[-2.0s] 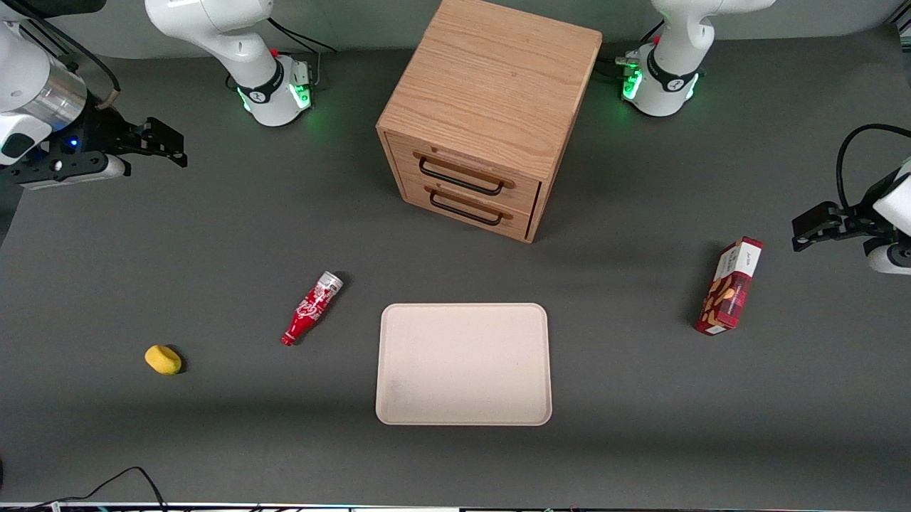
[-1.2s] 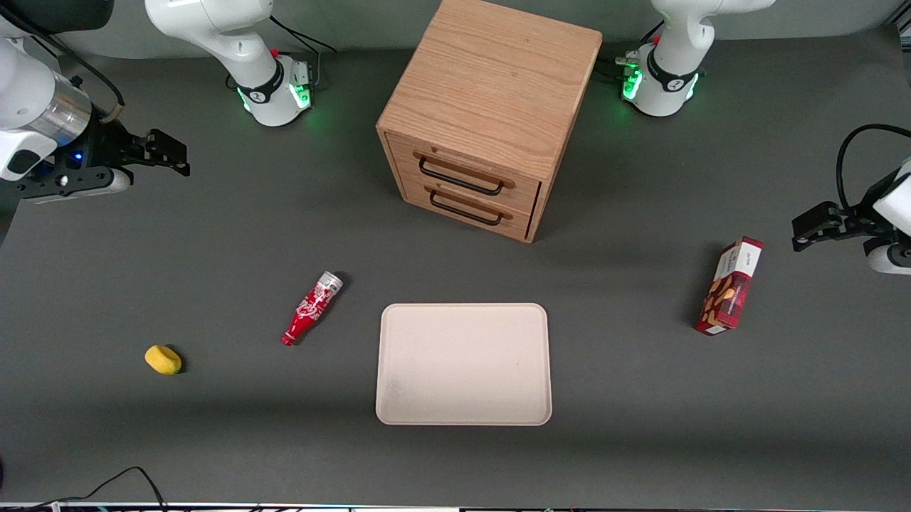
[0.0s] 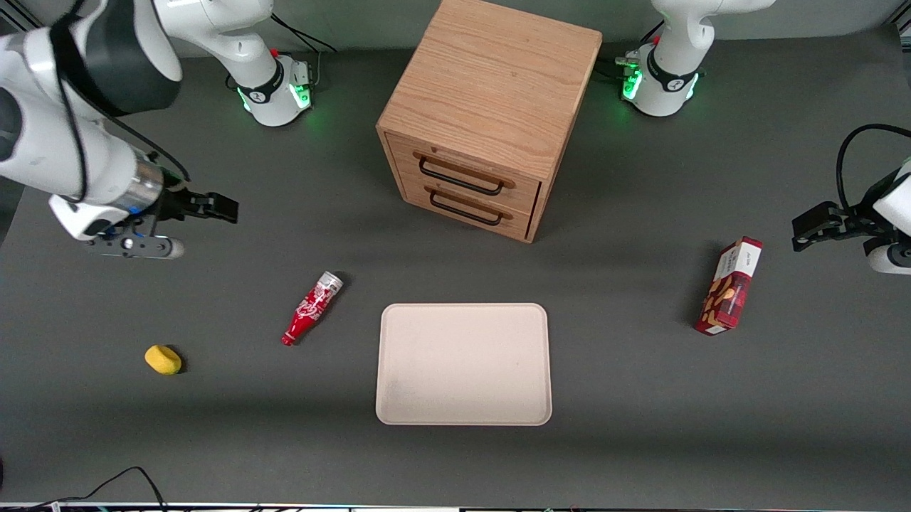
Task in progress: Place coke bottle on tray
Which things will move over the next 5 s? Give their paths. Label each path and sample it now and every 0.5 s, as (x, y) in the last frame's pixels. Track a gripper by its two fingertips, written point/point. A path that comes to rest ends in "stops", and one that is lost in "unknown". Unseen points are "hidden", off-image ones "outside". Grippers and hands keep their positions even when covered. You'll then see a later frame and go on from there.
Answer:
red coke bottle: (313, 307) (313, 307) (313, 307) (313, 307) (313, 307) (313, 307) (314, 308) (315, 310) (304, 308) (275, 285) (251, 259)
gripper: (187, 216)/(236, 219) (240, 243)/(281, 253) (265, 267)/(301, 280) (291, 280)/(323, 297) (298, 289)/(328, 307) (302, 294)/(330, 312) (306, 299)/(330, 315) (311, 302)/(326, 314) (301, 302)/(317, 314) (265, 273)/(286, 287) (241, 246)/(266, 260)

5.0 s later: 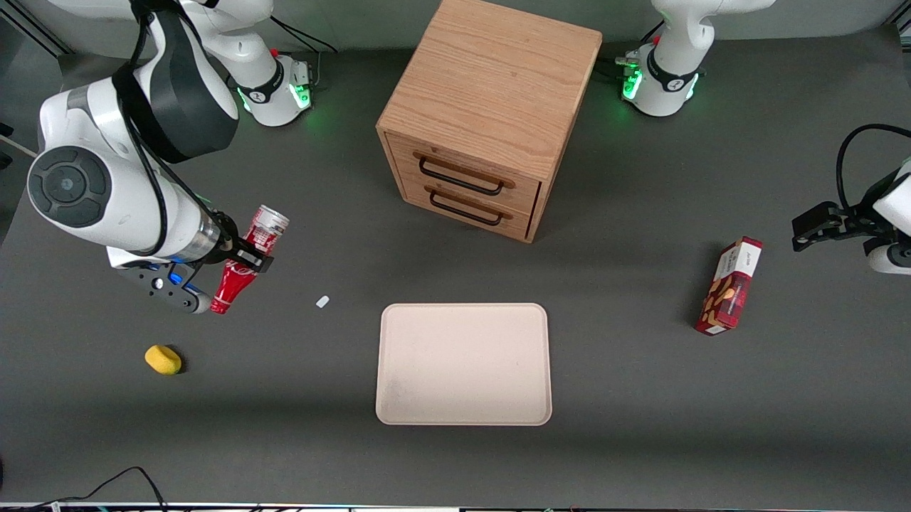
red coke bottle: (249, 257) (296, 287) (369, 328) (385, 344) (397, 357) (398, 360) (402, 361) (407, 361) (408, 361) (412, 361) (424, 360)
gripper: (241, 246)/(266, 260) (286, 275)/(311, 288) (360, 322)/(383, 330) (381, 346)/(404, 348) (386, 353)/(408, 353) (385, 356)/(407, 356) (379, 357)/(417, 356) (378, 357)/(417, 357) (377, 357)/(416, 357) (370, 347)/(411, 347) (351, 322)/(394, 324)

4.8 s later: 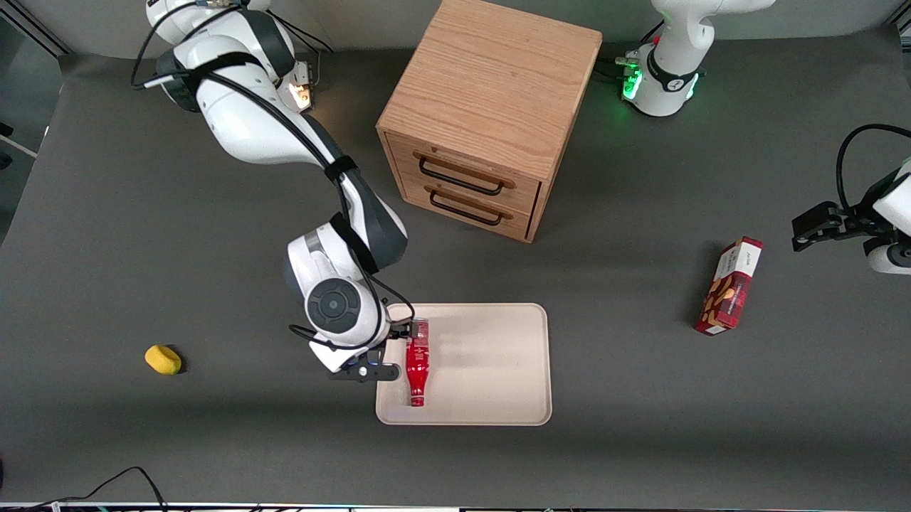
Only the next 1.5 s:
red coke bottle: (417, 360) (430, 360) (444, 359) (455, 358)
gripper: (363, 334)/(405, 334) (321, 299)/(367, 301) (221, 226)/(268, 224) (182, 191)/(229, 189)

